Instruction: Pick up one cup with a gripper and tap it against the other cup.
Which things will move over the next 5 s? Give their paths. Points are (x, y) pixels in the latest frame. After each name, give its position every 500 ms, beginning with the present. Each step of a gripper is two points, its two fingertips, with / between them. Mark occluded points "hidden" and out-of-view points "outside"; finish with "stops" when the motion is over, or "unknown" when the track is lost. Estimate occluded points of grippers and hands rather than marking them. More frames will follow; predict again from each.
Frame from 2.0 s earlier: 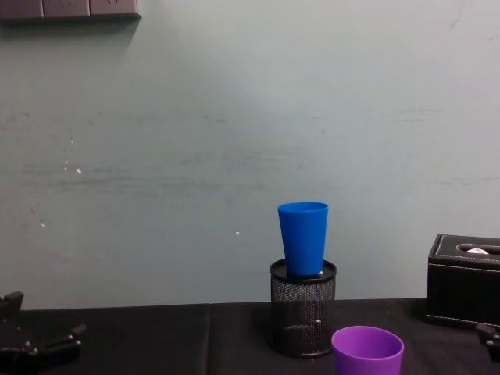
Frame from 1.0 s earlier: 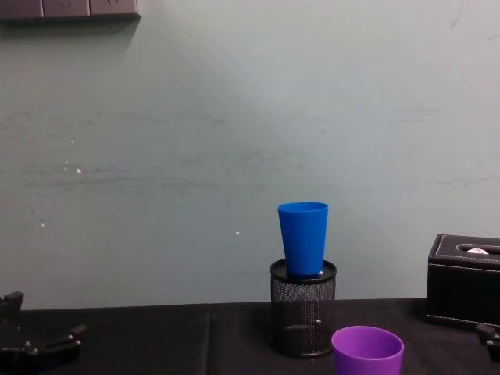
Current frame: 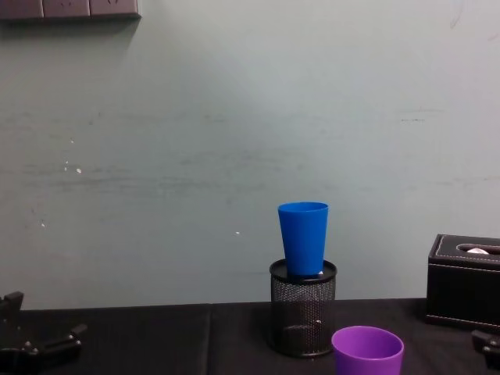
robot's right gripper: (478, 342)/outside (443, 358)/(498, 323) outside/(472, 349) outside/(446, 357) outside/(418, 343) (348, 373)/(399, 343) outside/(391, 343) (336, 371)/(386, 339) stops

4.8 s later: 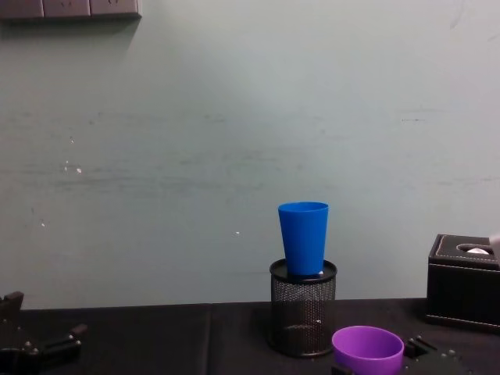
purple plastic cup: (367, 373) (367, 373) (367, 373) (367, 373) (367, 373) (367, 373) (368, 371) (369, 371) (375, 349) (382, 321) (388, 297)
robot's right gripper: (334, 372)/(384, 341) (334, 372)/(384, 341) (335, 372)/(384, 341) (335, 372)/(384, 341) (335, 372)/(384, 341) (335, 372)/(384, 341) (339, 368)/(379, 344) (340, 367)/(377, 344) (339, 357)/(376, 334) (342, 321)/(379, 298) (361, 282)/(400, 261)

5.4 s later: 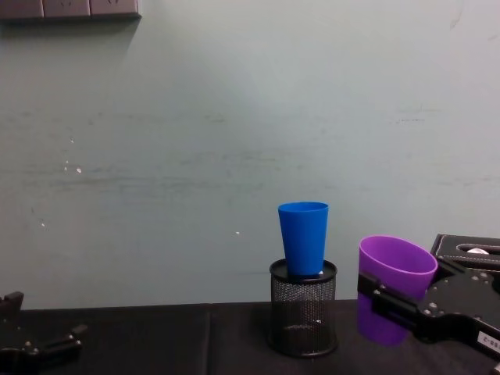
purple plastic cup: (392, 289) (391, 289) (391, 290) (385, 281) (374, 268) (362, 254) (353, 247) (344, 241) (338, 237) (335, 235) (333, 233)
robot's right gripper: (361, 280)/(401, 259) (361, 281)/(400, 259) (361, 281)/(400, 260) (351, 275)/(390, 255) (346, 265)/(383, 247) (335, 245)/(371, 230) (327, 233)/(363, 218) (318, 227)/(353, 213) (314, 227)/(348, 213) (311, 224)/(345, 209) (310, 221)/(344, 206)

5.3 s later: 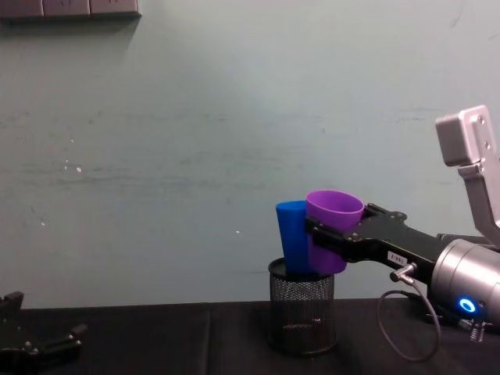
purple plastic cup: (331, 231) (331, 231) (331, 231) (332, 234) (339, 242) (344, 249) (352, 258) (361, 277) (365, 286) (371, 301) (373, 340)
robot's right gripper: (308, 222)/(342, 207) (308, 222)/(341, 207) (308, 222)/(341, 207) (309, 224)/(342, 209) (315, 233)/(348, 219) (321, 238)/(355, 224) (327, 245)/(362, 230) (335, 266)/(371, 249) (338, 275)/(374, 257) (342, 288)/(379, 269) (344, 329)/(380, 307)

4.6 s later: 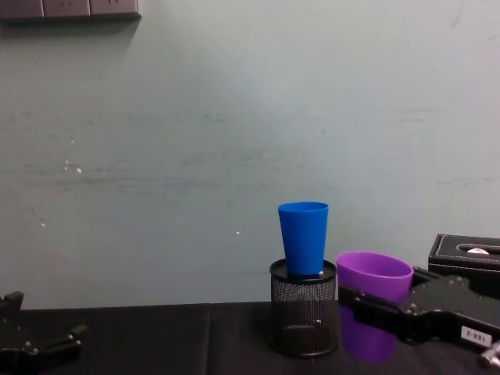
purple plastic cup: (372, 305) (373, 345) (370, 366) (366, 373) stops
robot's right gripper: (342, 293)/(379, 273) (346, 339)/(382, 316) (341, 363)/(376, 338) (337, 372)/(372, 346) (337, 373)/(371, 347) (337, 372)/(372, 346) (337, 372)/(372, 346) (337, 372)/(372, 346) outside/(376, 344) outside/(379, 342) (332, 373)/(379, 337)

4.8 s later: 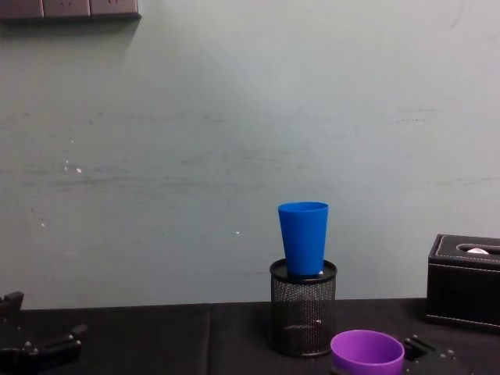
robot's right gripper: outside/(379, 342) (333, 362)/(380, 328) (334, 336)/(380, 306) (338, 324)/(386, 295) (373, 292)/(426, 277) (398, 293)/(454, 283) (403, 315)/(462, 301) (411, 328)/(470, 314) stops

